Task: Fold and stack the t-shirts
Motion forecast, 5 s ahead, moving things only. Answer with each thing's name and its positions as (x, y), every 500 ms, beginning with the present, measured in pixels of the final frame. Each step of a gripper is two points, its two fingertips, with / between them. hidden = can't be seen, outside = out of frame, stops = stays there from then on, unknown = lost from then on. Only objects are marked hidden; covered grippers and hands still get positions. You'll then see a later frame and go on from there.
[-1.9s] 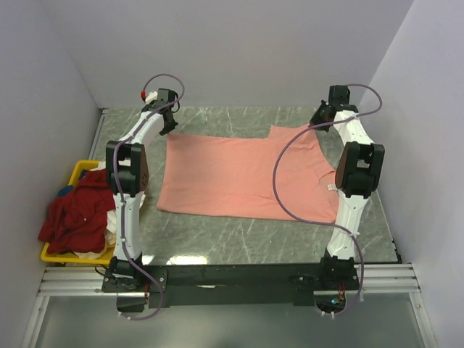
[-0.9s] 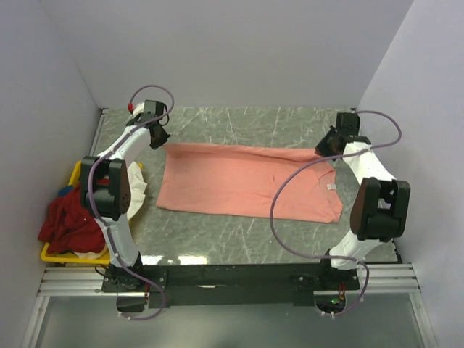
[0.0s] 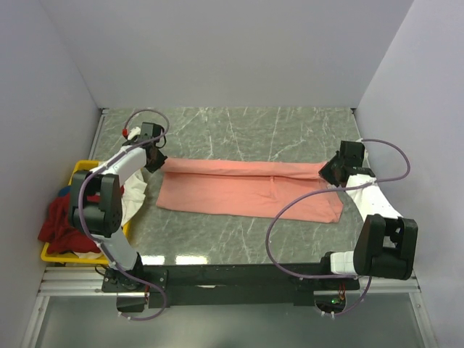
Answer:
robot's left gripper: (158, 167)/(158, 167) (156, 179)/(162, 173) (166, 169)/(172, 164) (188, 175)/(194, 172) (190, 174)/(195, 171) (190, 176)/(195, 173) (191, 177)/(196, 174) (191, 177)/(196, 174) (191, 177)/(196, 175) (194, 178)/(198, 175) (202, 181)/(209, 178)
robot's right gripper: (322, 174)/(322, 174) (317, 183)/(323, 189) (308, 159)/(315, 164) (279, 158)/(287, 161) (280, 167)/(285, 168) (279, 166)/(283, 167) (278, 167)/(282, 168) (280, 168)/(280, 168) (282, 166)/(282, 166) (279, 186)/(279, 186) (276, 201)/(276, 201)

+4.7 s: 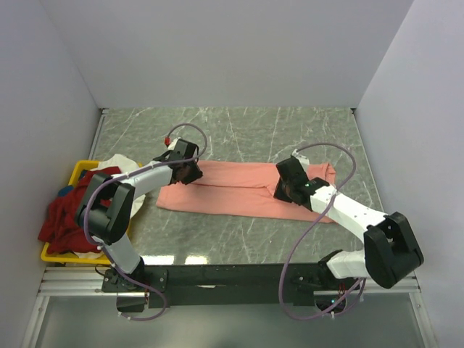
robot's left gripper: (196, 179)/(201, 176) (207, 181)/(216, 178) (251, 185)/(265, 186) (270, 197)/(282, 201) (279, 198)/(288, 203) (276, 198)/(276, 198) (270, 196)/(270, 196) (258, 197)/(264, 199) (232, 189)/(237, 190) (219, 191)/(224, 191) (211, 196)/(216, 196)
robot's right gripper: (278, 194)/(278, 194) (275, 197)/(275, 197) (310, 175)/(316, 180) (319, 175)/(324, 180) (318, 175)/(323, 180) (318, 173)/(322, 178) (319, 176)/(323, 181) (311, 184)/(315, 189) (295, 194)/(300, 197) (296, 206)/(300, 210) (299, 196)/(304, 199)

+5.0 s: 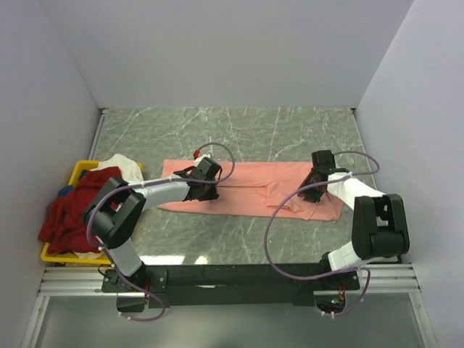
pink t-shirt: (249, 189) (246, 194) (242, 199) (238, 202) (240, 197) (242, 195) (248, 192) (255, 191) (261, 190) stops
robot's left gripper: (211, 197)/(215, 196) (211, 202)/(215, 201) (235, 227)/(239, 226) (258, 215)/(265, 214) (221, 218)/(227, 218) (213, 232)/(218, 233) (238, 229)/(243, 230) (272, 225)/(276, 225) (266, 238)/(269, 238) (263, 232)/(270, 232) (231, 224)/(239, 224)
robot's right gripper: (300, 195)/(305, 198) (300, 179)/(305, 182) (281, 153)/(286, 155) (241, 150)/(247, 150) (286, 148)/(292, 151) (292, 167)/(297, 169) (290, 150)/(295, 151) (284, 139)/(290, 141) (282, 137)/(289, 139) (283, 133)/(292, 137) (292, 149)/(302, 155)

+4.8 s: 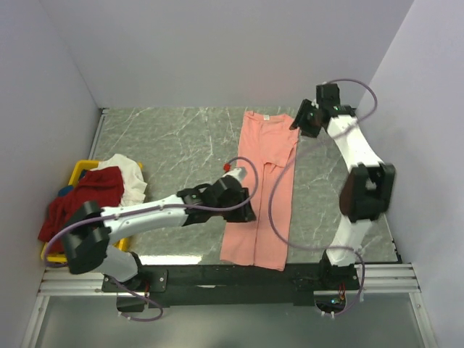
pink t-shirt: (262, 190) (262, 190) (262, 190) (262, 191) (262, 191) (262, 191) (262, 191) (262, 191) (264, 183) (265, 172) (265, 165)
robot's left gripper: (248, 218)/(256, 218) (219, 238)/(225, 237) (228, 250)/(232, 251) (225, 258)/(228, 259) (219, 256)/(224, 256) (216, 254)/(224, 255) (219, 256)/(226, 257) (222, 257)/(222, 257) (230, 246)/(230, 246) (243, 191)/(243, 191) (241, 167)/(241, 167)
robot's right gripper: (290, 129)/(300, 134) (282, 216)/(288, 219) (269, 251)/(272, 252) (273, 260)/(276, 261) (281, 263)/(285, 264) (286, 270)/(290, 272) (283, 268)/(287, 270) (284, 266)/(284, 266) (282, 252)/(282, 252) (282, 198)/(282, 198) (288, 175)/(288, 175)

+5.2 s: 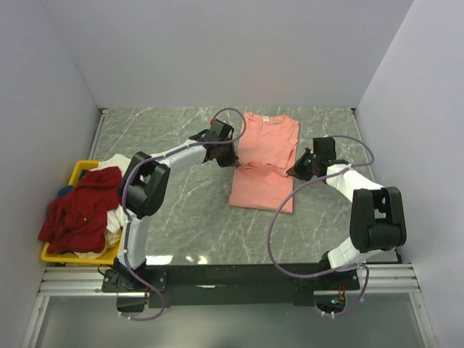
pink t-shirt: (265, 163) (265, 163) (263, 164) (261, 165) (255, 169) (244, 176) (244, 176) (244, 183) stops
robot's left gripper: (239, 165)/(239, 165) (238, 161)/(242, 160) (236, 152)/(237, 151) (241, 174)/(241, 174) (225, 189)/(225, 189) (219, 194)/(219, 194) (226, 211)/(226, 211) (232, 228)/(232, 228) (225, 227)/(225, 227) (218, 232)/(218, 232) (213, 234)/(213, 234)
robot's right gripper: (288, 172)/(288, 172) (290, 169)/(294, 172) (284, 163)/(290, 167) (273, 166)/(278, 169) (262, 173)/(268, 175) (246, 187)/(253, 188) (259, 180)/(265, 182) (258, 183)/(264, 184) (266, 176)/(272, 177) (262, 229)/(268, 229) (266, 231)/(273, 232)

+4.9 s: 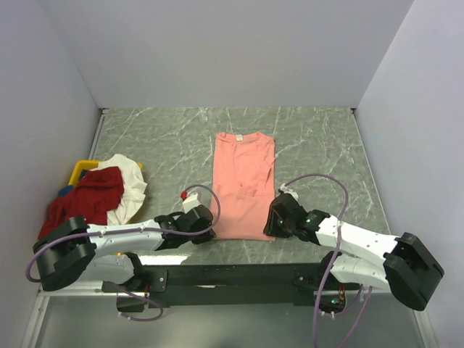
pink t-shirt: (244, 186) (244, 186) (244, 186) (244, 186) (239, 190) (239, 189) (239, 176) (239, 166) (239, 162) stops
robot's left gripper: (215, 234)/(215, 234) (205, 235)/(212, 233) (206, 237)/(214, 234) (214, 234)/(215, 233) (208, 237)/(208, 237) (209, 224)/(209, 224) (211, 167)/(211, 167) (214, 143)/(214, 143) (214, 138)/(221, 134) (214, 141)/(216, 140) (223, 165)/(223, 165)
robot's right gripper: (265, 231)/(271, 232) (268, 233)/(276, 236) (269, 237)/(276, 241) (271, 237)/(273, 238) (271, 235)/(271, 235) (272, 225)/(272, 225) (270, 164)/(270, 164) (266, 144)/(266, 144) (271, 141)/(271, 142) (271, 136)/(276, 139) (257, 149)/(261, 151)

